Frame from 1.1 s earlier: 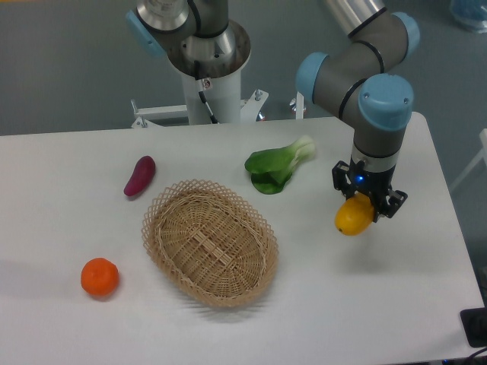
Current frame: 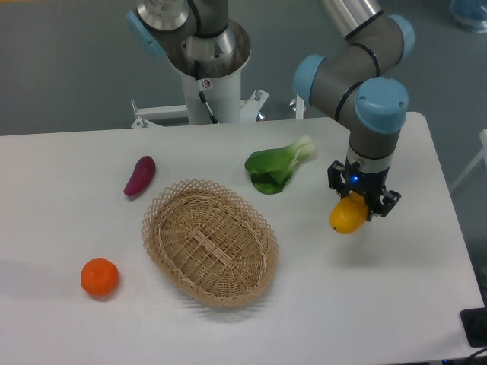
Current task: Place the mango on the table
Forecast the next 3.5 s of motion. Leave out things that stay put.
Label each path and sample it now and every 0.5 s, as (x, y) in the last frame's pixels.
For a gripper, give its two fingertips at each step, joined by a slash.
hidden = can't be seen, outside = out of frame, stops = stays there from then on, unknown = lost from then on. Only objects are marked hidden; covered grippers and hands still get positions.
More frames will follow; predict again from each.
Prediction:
yellow mango: (351, 212) (341, 209) (329, 204) (317, 201) stops
gripper: (364, 214)/(350, 206) (355, 213)/(341, 205) (343, 204)/(329, 196) (330, 203)/(314, 191) (337, 208)/(308, 185) (356, 213)/(324, 191) (365, 213)/(332, 188) (375, 232)/(337, 206)

